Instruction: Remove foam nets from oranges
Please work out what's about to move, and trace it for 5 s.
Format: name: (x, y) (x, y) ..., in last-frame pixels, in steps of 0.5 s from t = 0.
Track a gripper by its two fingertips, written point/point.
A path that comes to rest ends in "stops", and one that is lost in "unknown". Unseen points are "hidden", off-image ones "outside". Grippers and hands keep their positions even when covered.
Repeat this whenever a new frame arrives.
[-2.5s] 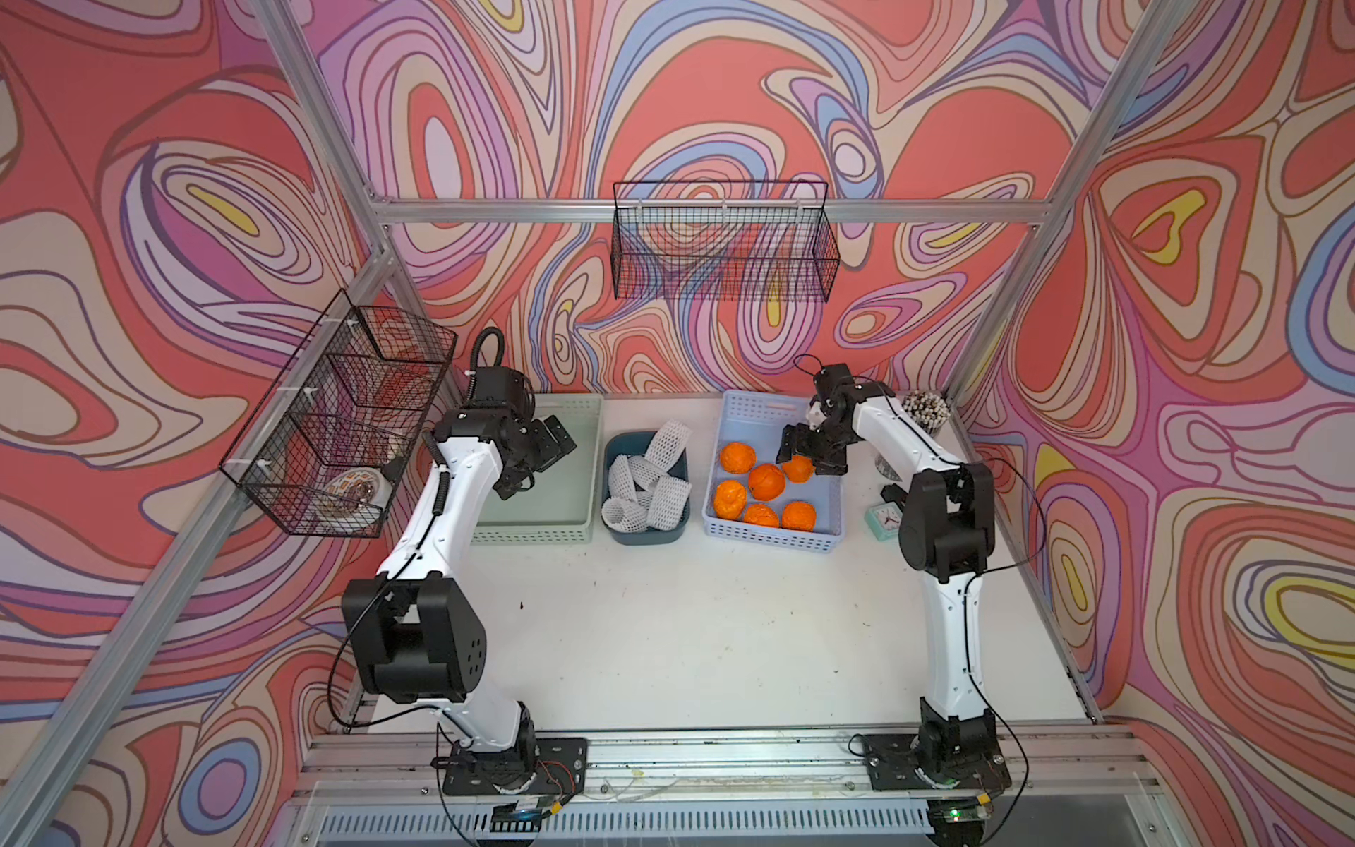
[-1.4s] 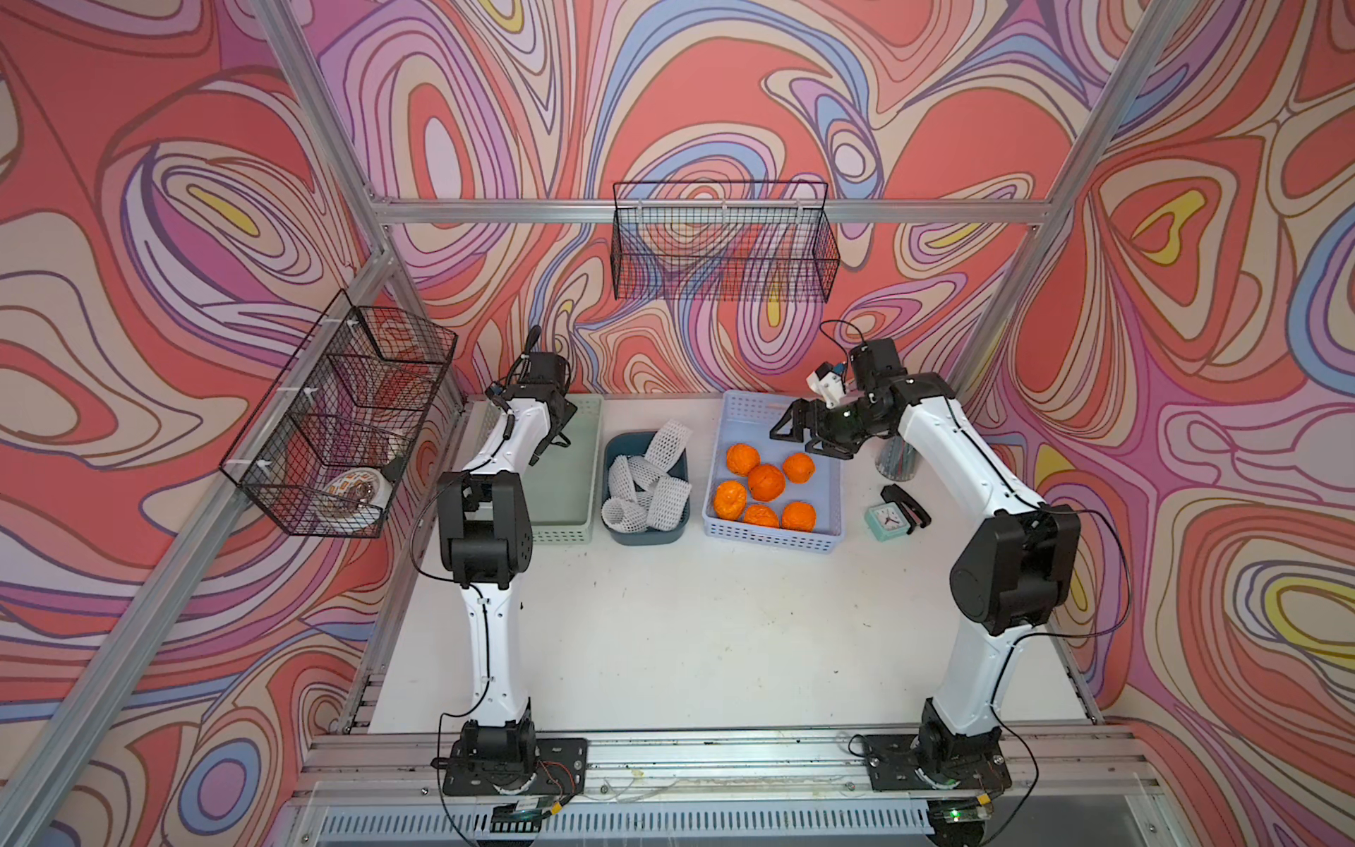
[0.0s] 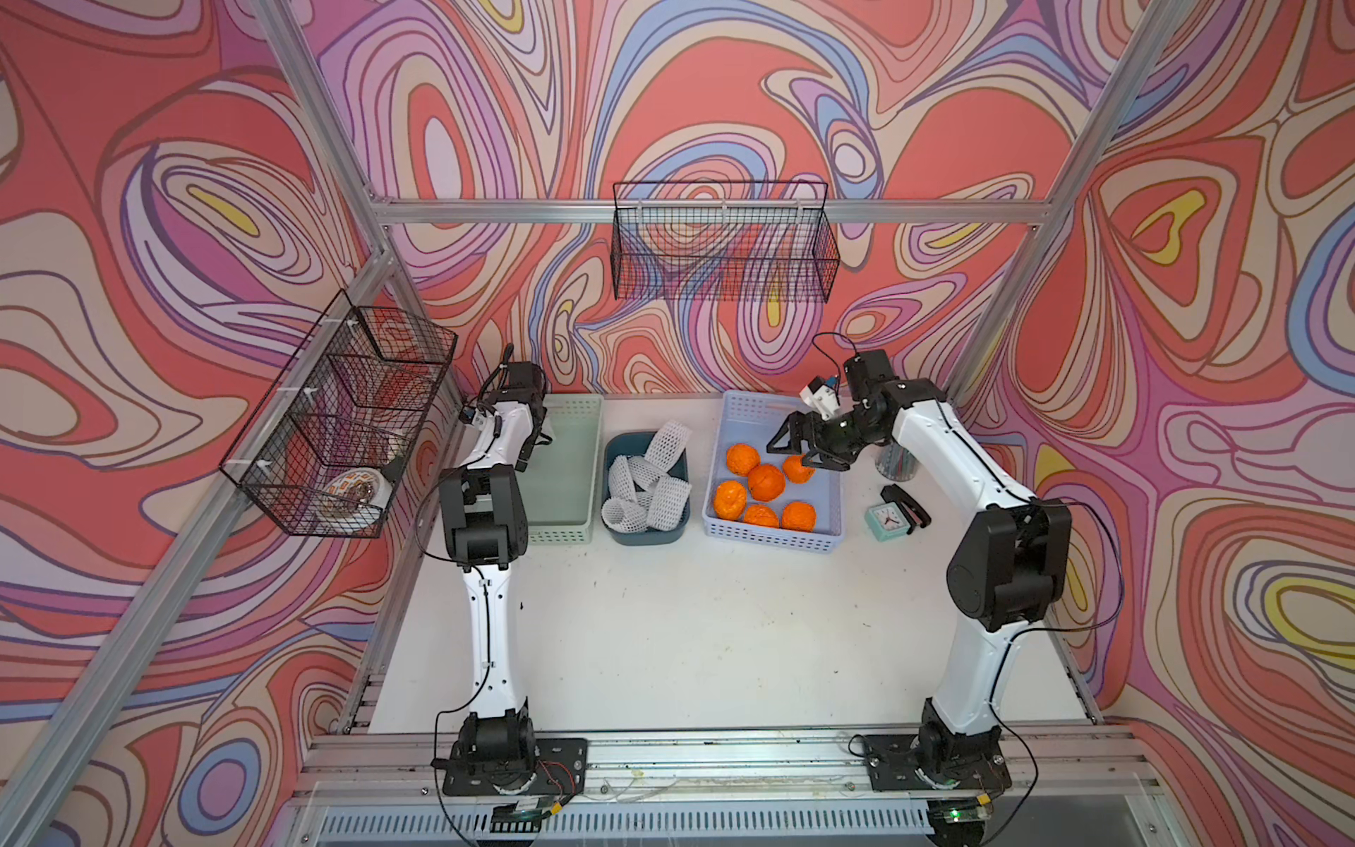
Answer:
white foam net: hidden hidden hidden hidden hidden (603, 489) (639, 565) hidden (667, 629) stops
robot's left gripper: (510, 462)/(525, 422) (515, 454)/(525, 424) (518, 447)/(527, 423) (526, 437)/(537, 413) (552, 443)/(569, 421) (574, 487)/(598, 464) (623, 629)/(650, 605) (651, 644)/(686, 609) (647, 633)/(689, 591) (603, 573)/(648, 541) (604, 538)/(654, 546)
robot's right gripper: (769, 449)/(802, 463) (767, 450)/(802, 465) (766, 448)/(801, 464) (766, 449)/(800, 465) (768, 447)/(802, 461) (777, 461)/(812, 474) (781, 485)/(814, 498) (782, 488)/(816, 501) (788, 514)/(822, 529) (737, 588)/(767, 607) (690, 620)/(723, 645)

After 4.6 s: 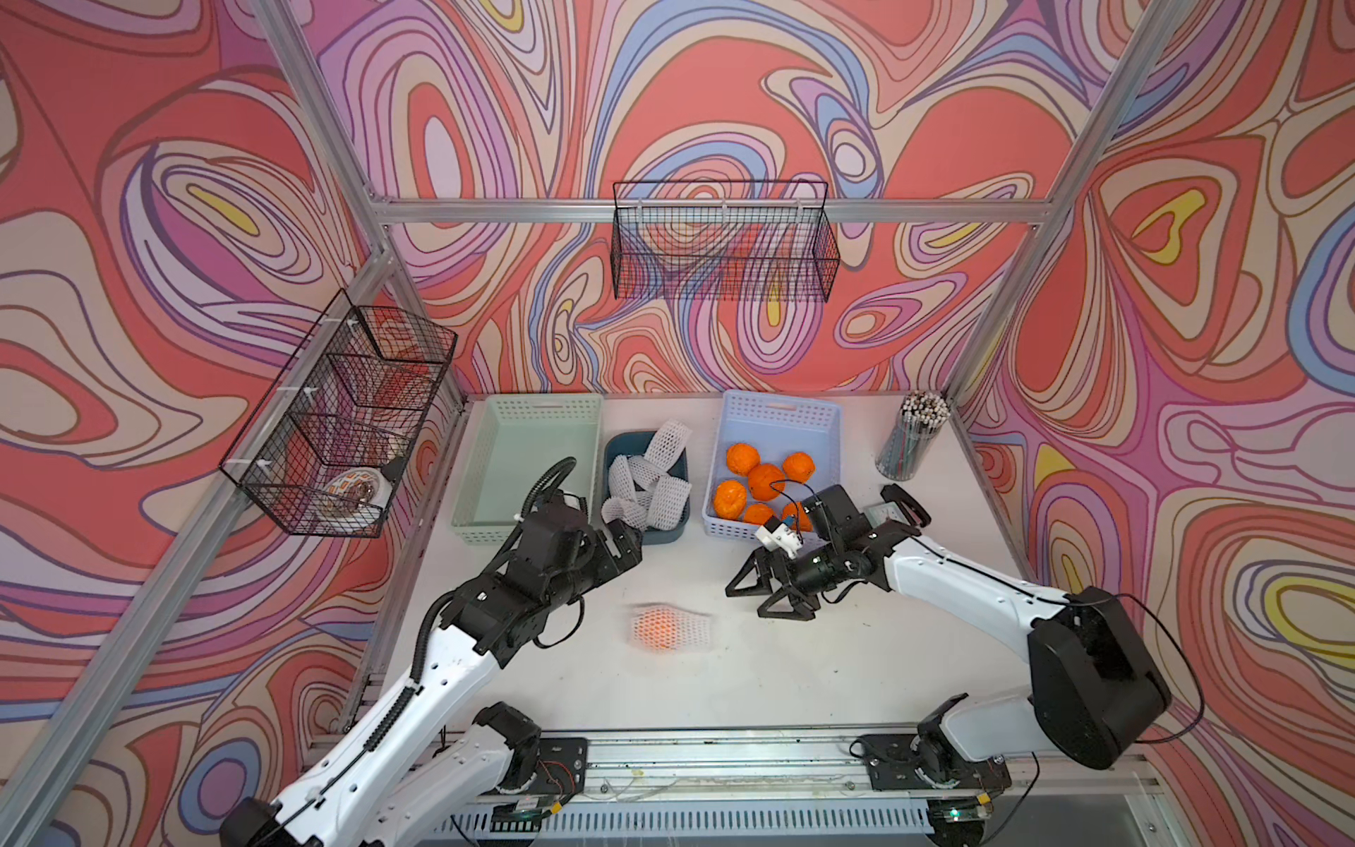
orange: (658, 629) (657, 629) (655, 629) (651, 630) (653, 631) (655, 622) (660, 616) (670, 615) (682, 609) stops
white foam net: (667, 629) (666, 629) (665, 629) (659, 628) (659, 627) (660, 614) (664, 605) (674, 603) (685, 599) (692, 593) (687, 572)
robot's left gripper: (594, 560)/(640, 534) (607, 541)/(656, 555) (614, 548)/(658, 580) (614, 568)/(654, 600) (623, 578)/(658, 608) (651, 589)/(674, 629) (671, 592)/(686, 636) (687, 582)/(696, 616) (696, 578)/(704, 609) (715, 579)/(721, 599) (721, 585)/(722, 590)
robot's right gripper: (727, 594)/(757, 615) (684, 625)/(718, 651) (655, 616)/(684, 640) (658, 615)/(672, 625) (662, 611)/(665, 613) (669, 606)/(671, 606) (673, 603)/(675, 604) (676, 592)/(678, 593) (687, 578)/(688, 579) (709, 565)/(710, 567) (712, 552)/(723, 565)

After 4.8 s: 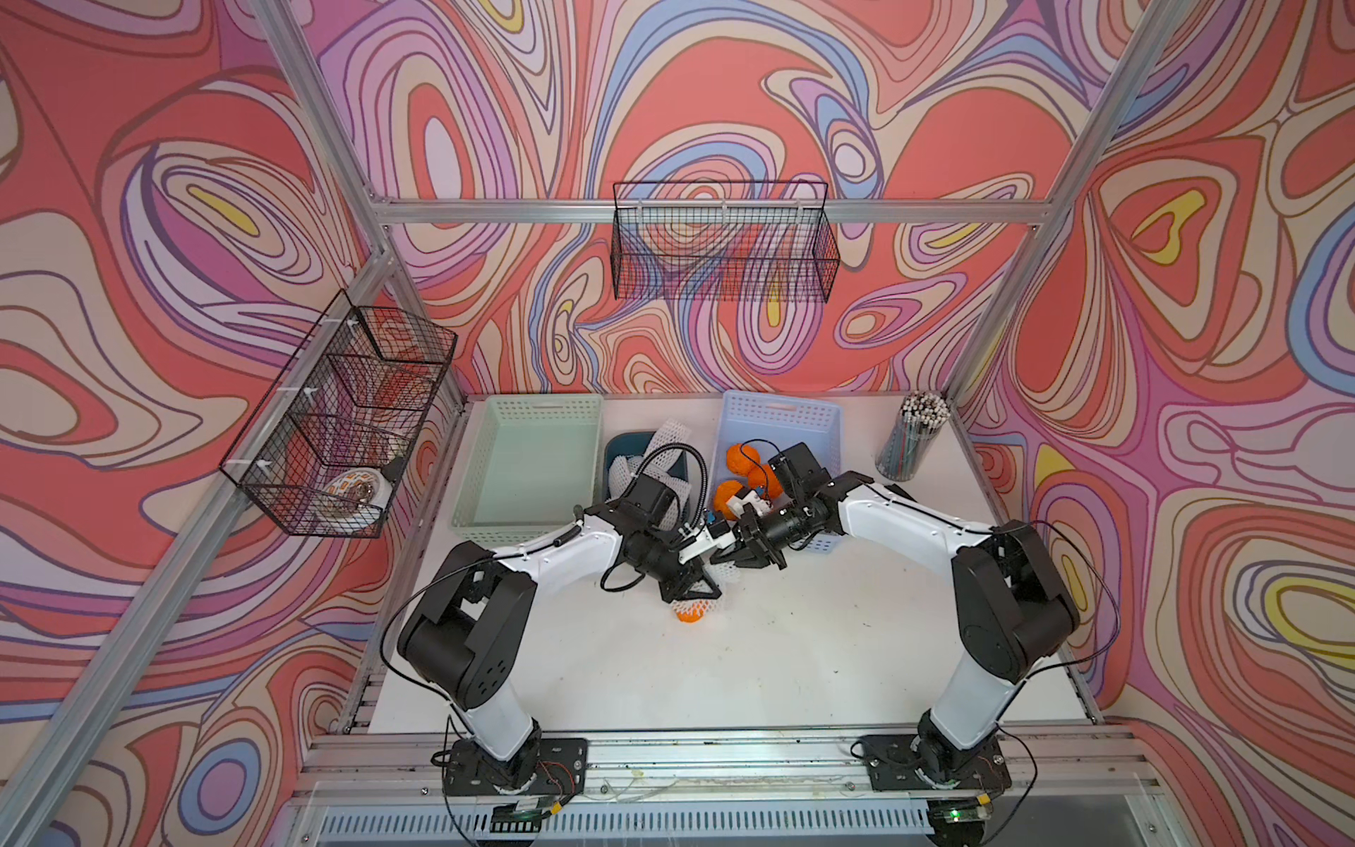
white foam net: (692, 591) (678, 544) (664, 497) (654, 490) (646, 493) (638, 491) (636, 490) (636, 488) (638, 486) stops
robot's left gripper: (718, 591)/(720, 597) (719, 570)/(720, 573) (697, 487)/(700, 488) (655, 488)/(662, 486) (628, 484)/(674, 473) (623, 480)/(670, 468) (624, 477)/(670, 460) (631, 494)/(675, 471) (639, 488)/(679, 461) (625, 492)/(665, 463) (619, 480)/(658, 451)
robot's right gripper: (711, 560)/(715, 565) (718, 531)/(743, 560) (732, 520)/(760, 545) (714, 549)/(747, 571) (682, 588)/(721, 604) (671, 588)/(710, 601) (659, 526)/(675, 543) (638, 495)/(641, 504) (628, 489)/(631, 497) (638, 484)/(641, 492) (642, 486)/(649, 501)

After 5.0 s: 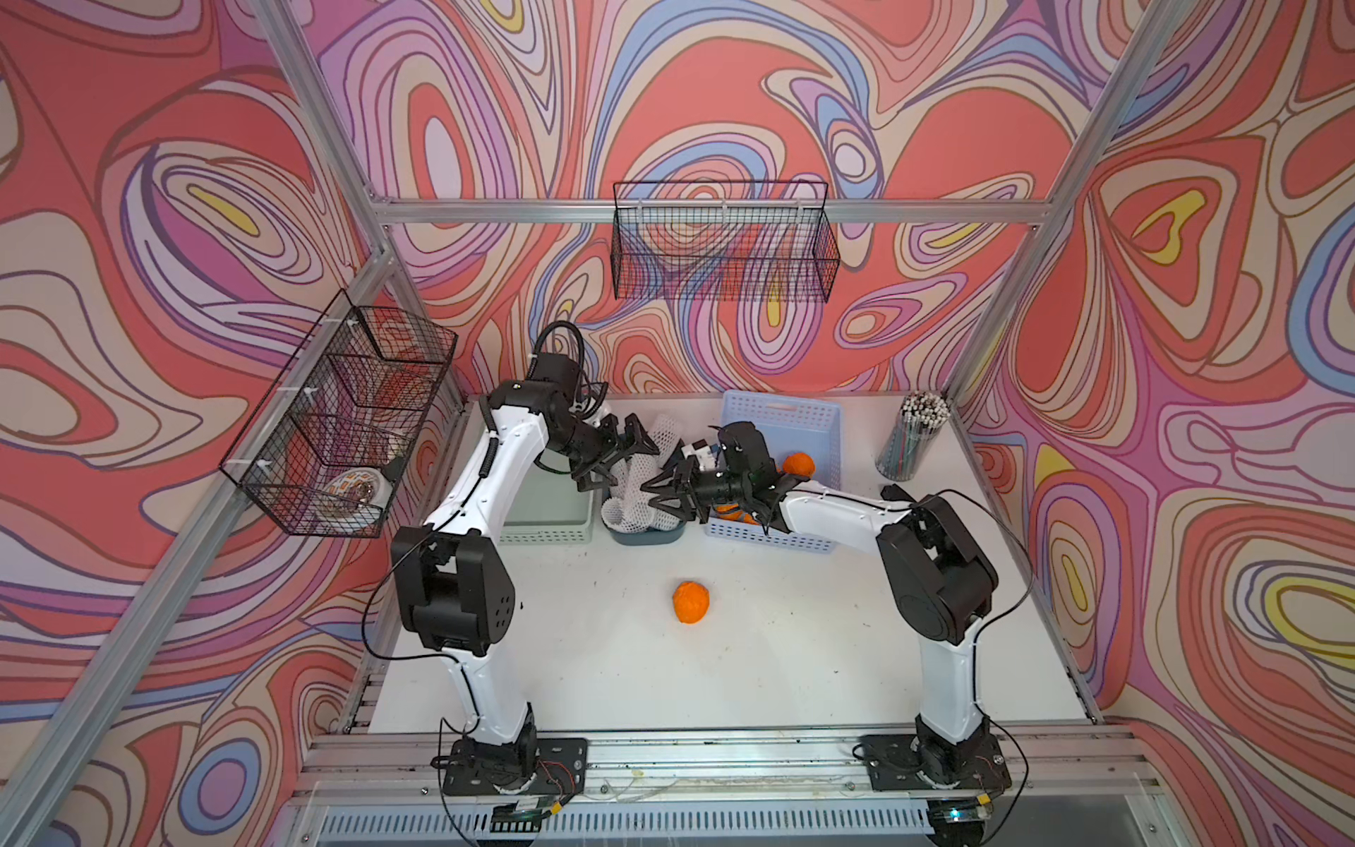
orange: (690, 601) (690, 601) (690, 601) (690, 604) (690, 606) (695, 601) (721, 570) (773, 508) (802, 485) stops
robot's left gripper: (619, 480)/(658, 451) (597, 437)/(639, 421) (581, 462)/(628, 477) (566, 496)/(617, 518) (559, 500)/(611, 521) (561, 499)/(613, 519) (569, 473)/(620, 493) (571, 468)/(621, 487) (561, 480)/(613, 498) (548, 491)/(603, 503) (513, 537)/(571, 535)
robot's right gripper: (642, 486)/(649, 501) (672, 510)/(707, 528) (684, 604)/(728, 597) (671, 612)/(716, 601) (673, 610)/(708, 599) (680, 609)/(709, 599) (707, 565)/(737, 558) (776, 481)/(806, 483) (787, 482)/(821, 483) (798, 446)/(846, 450) (875, 462)/(929, 473)

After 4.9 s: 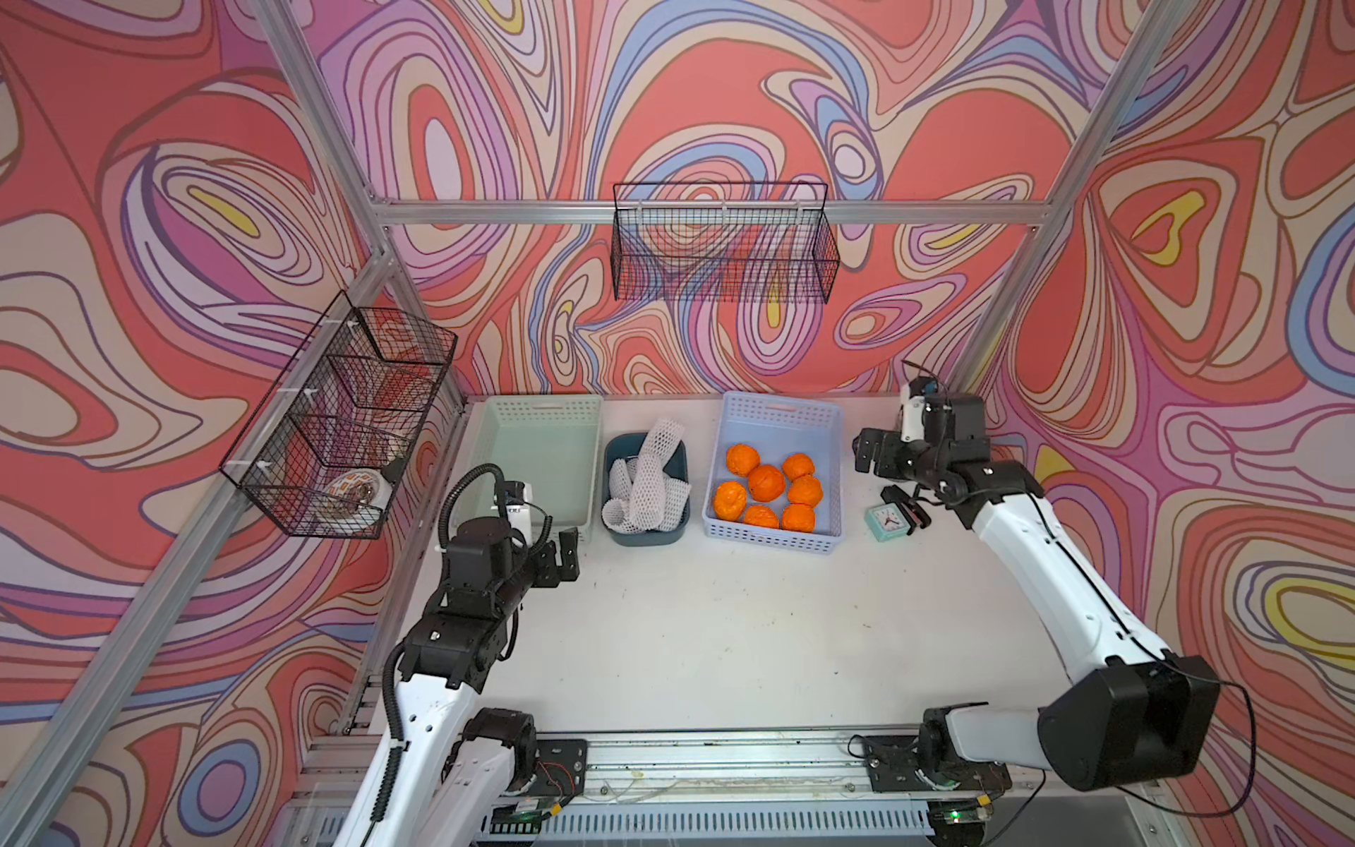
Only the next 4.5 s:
robot's left gripper: (516, 531)/(575, 531) (515, 544)/(570, 541) (517, 532)/(569, 530) (528, 520)/(577, 521) (527, 514)/(576, 514) (527, 514)/(576, 514) (537, 514)/(585, 518) (520, 514)/(569, 512) stops
robot's right gripper: (857, 444)/(911, 451) (880, 505)/(933, 516) (873, 499)/(923, 510) (866, 496)/(915, 505) (867, 487)/(916, 495) (867, 487)/(916, 496) (850, 493)/(898, 494) (863, 484)/(912, 491) stops

